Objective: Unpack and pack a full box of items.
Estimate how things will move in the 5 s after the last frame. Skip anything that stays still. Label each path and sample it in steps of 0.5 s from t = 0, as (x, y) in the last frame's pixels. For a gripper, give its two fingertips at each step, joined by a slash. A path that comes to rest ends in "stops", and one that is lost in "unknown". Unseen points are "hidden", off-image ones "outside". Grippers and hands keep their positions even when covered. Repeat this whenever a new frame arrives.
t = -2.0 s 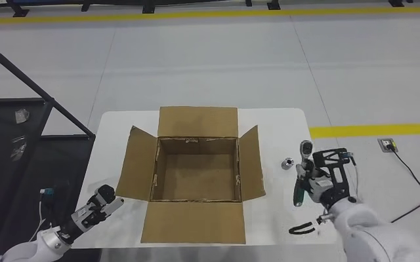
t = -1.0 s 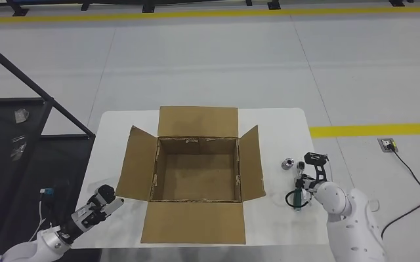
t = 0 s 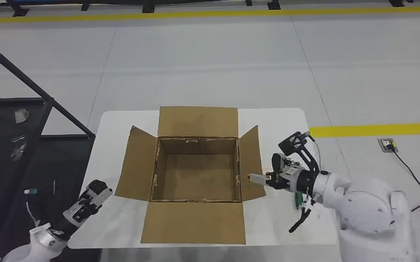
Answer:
cardboard box: (195, 174) (191, 174) (187, 173) (183, 172) (180, 171) stops
green-handled ratchet wrench: (298, 187) (298, 187) (298, 187) (299, 187) (299, 187) (299, 187) (299, 187) (299, 187) (299, 187) (304, 177) (289, 158)
clear tape strip: (115, 181) (113, 180) (112, 178) (110, 177) stops
robot's left gripper: (102, 184)/(110, 192) (96, 185)/(98, 193) (97, 185)/(100, 194) (95, 185)/(94, 194) (89, 186)/(85, 197) (93, 187)/(89, 200) (90, 186)/(85, 199) stops
robot's right gripper: (248, 179)/(274, 160) (236, 172)/(259, 161) (241, 176)/(262, 166) (234, 175)/(255, 165) (266, 174)/(297, 164) (286, 181)/(324, 180) (282, 175)/(318, 175) (288, 175)/(312, 176) (291, 177)/(305, 177) (298, 172)/(299, 172) (299, 148)/(300, 147)

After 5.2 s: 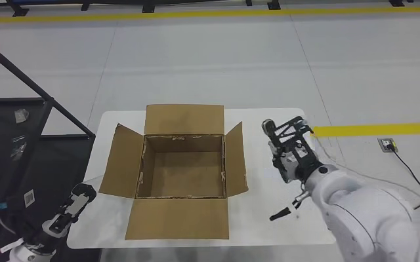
green-handled ratchet wrench: (277, 150) hidden hidden hidden hidden (190, 179) hidden hidden (190, 179) stops
robot's left gripper: (88, 187)/(83, 199) (89, 187)/(84, 199) (89, 187)/(84, 199) (90, 185)/(85, 197) (93, 187)/(90, 200) (90, 186)/(88, 198) (76, 182)/(71, 191) (82, 183)/(78, 193) (86, 185)/(82, 195) stops
robot's right gripper: (272, 142)/(273, 141) (181, 137)/(182, 136) (170, 151)/(170, 150) (175, 154)/(175, 154) (179, 170)/(180, 169) (170, 181)/(187, 159) (153, 171)/(171, 142) (171, 165)/(195, 140) (266, 151)/(310, 148) (271, 159)/(306, 163) (275, 163)/(301, 167)

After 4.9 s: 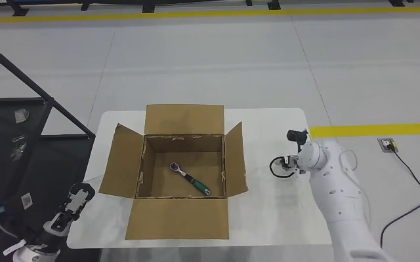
silver metal socket: (287, 164) hidden hidden hidden hidden hidden hidden hidden hidden hidden (194, 171)
robot's left gripper: (86, 186)/(83, 194) (86, 186)/(83, 194) (86, 186)/(83, 194) (86, 186)/(83, 194) (86, 186)/(83, 194) (86, 186)/(83, 194) (86, 186)/(83, 194) (86, 186)/(83, 194) (82, 183)/(87, 186) (106, 178)/(117, 187) (139, 179)/(158, 189)
robot's right gripper: (273, 162)/(304, 167) (282, 159)/(290, 161) (264, 130)/(276, 128) (189, 132)/(197, 123) (186, 167)/(192, 160) (190, 173)/(196, 167) (190, 173)/(196, 167) (179, 182)/(202, 157) (162, 169)/(187, 142) (166, 196)/(197, 154) (192, 185)/(226, 147)

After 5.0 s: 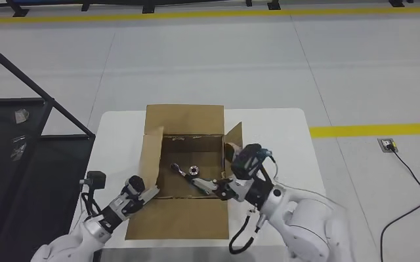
cardboard box: (183, 171) (183, 171) (182, 171) (182, 172) (182, 167) (182, 163) (182, 162) (182, 166) stops
robot's left gripper: (139, 179)/(158, 189) (150, 179)/(174, 184) (122, 177)/(137, 180) (126, 227)/(130, 241) (135, 228)/(128, 247) (132, 203)/(119, 217) (138, 186)/(133, 186) (144, 182)/(149, 178) (145, 181)/(153, 176) (144, 175)/(152, 170) (136, 168)/(142, 161)
robot's right gripper: (192, 185)/(226, 147) (235, 177)/(248, 157) (206, 180)/(214, 155) (183, 175)/(198, 156) (181, 172)/(196, 154) (192, 155)/(206, 134) (211, 122)/(228, 120) (212, 109)/(230, 119) (215, 117)/(218, 119) (201, 143)/(206, 148) (202, 150)/(206, 158)

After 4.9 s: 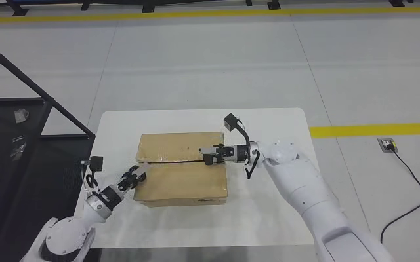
clear tape strip: (110, 176) (110, 176) (110, 176) (112, 175) (115, 173) (120, 166) (124, 159) (138, 159) (152, 159) (161, 158) (166, 157)
robot's left gripper: (141, 171)/(148, 164) (106, 170)/(100, 156) (111, 181)/(103, 162) (122, 190)/(109, 167) (117, 168)/(99, 150) (99, 158)/(78, 147) (115, 147)/(106, 136) (140, 143)/(151, 134) (164, 145)/(189, 143) (177, 145)/(206, 146) (182, 142)/(214, 144)
robot's right gripper: (201, 150)/(204, 157) (203, 151)/(206, 160) (203, 151)/(206, 160) (203, 151)/(206, 160) (203, 151)/(206, 160) (202, 152)/(205, 160) (210, 156)/(210, 162) (215, 164)/(216, 168) (221, 170)/(220, 172) (228, 173)/(225, 175) (231, 174)/(228, 176)

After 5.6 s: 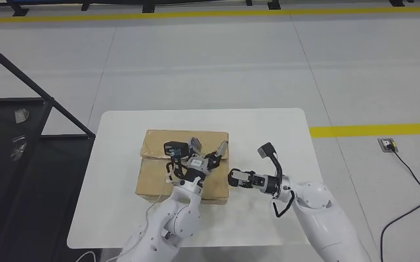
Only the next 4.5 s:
cardboard box: (184, 167) (184, 167) (184, 167) (184, 167) (184, 167) (184, 167) (188, 167) (194, 167) (197, 167) (200, 167)
clear tape strip: (172, 156) (173, 157) (174, 158) (175, 159) (175, 159) (175, 160) (178, 160) (182, 160) (185, 161) (188, 163)
robot's left gripper: (194, 140)/(229, 144) (204, 142)/(240, 149) (213, 146)/(249, 155) (189, 141)/(216, 144) (89, 161)/(89, 145) (117, 164)/(120, 148) (133, 168)/(137, 154) (145, 172)/(149, 159) (153, 175)/(157, 163) (144, 173)/(145, 161)
robot's right gripper: (233, 174)/(229, 176) (245, 174)/(237, 172) (282, 182)/(264, 173) (275, 164)/(259, 158) (211, 142)/(214, 146) (201, 145)/(210, 156) (195, 148)/(204, 159) (175, 147)/(188, 159) (161, 146)/(173, 161) (163, 152)/(177, 165)

